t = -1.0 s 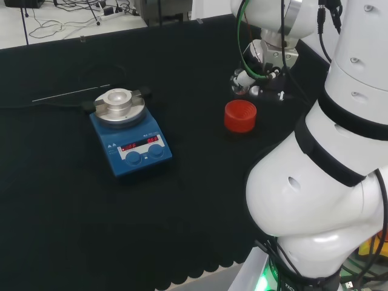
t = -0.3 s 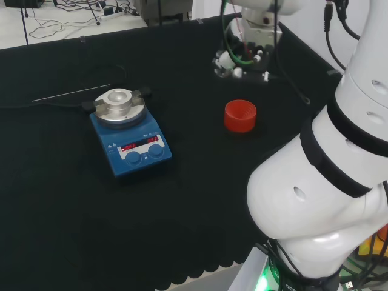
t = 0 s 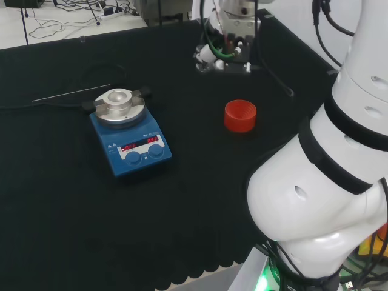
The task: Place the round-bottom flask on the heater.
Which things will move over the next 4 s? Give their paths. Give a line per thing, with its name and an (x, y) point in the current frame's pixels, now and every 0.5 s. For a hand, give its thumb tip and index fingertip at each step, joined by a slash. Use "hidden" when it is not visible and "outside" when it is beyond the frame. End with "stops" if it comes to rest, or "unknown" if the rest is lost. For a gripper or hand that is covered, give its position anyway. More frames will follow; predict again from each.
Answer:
clear round-bottom glass flask: (204, 62) (175, 63) (146, 64) (121, 76) (118, 82) (117, 87) (116, 90) stops
five-fingered robot hand: (198, 59)/(201, 52) (169, 60)/(171, 53) (139, 61)/(142, 53) (116, 72)/(116, 64) (113, 77)/(113, 70) (112, 81)/(111, 74) (111, 84)/(110, 76) stops

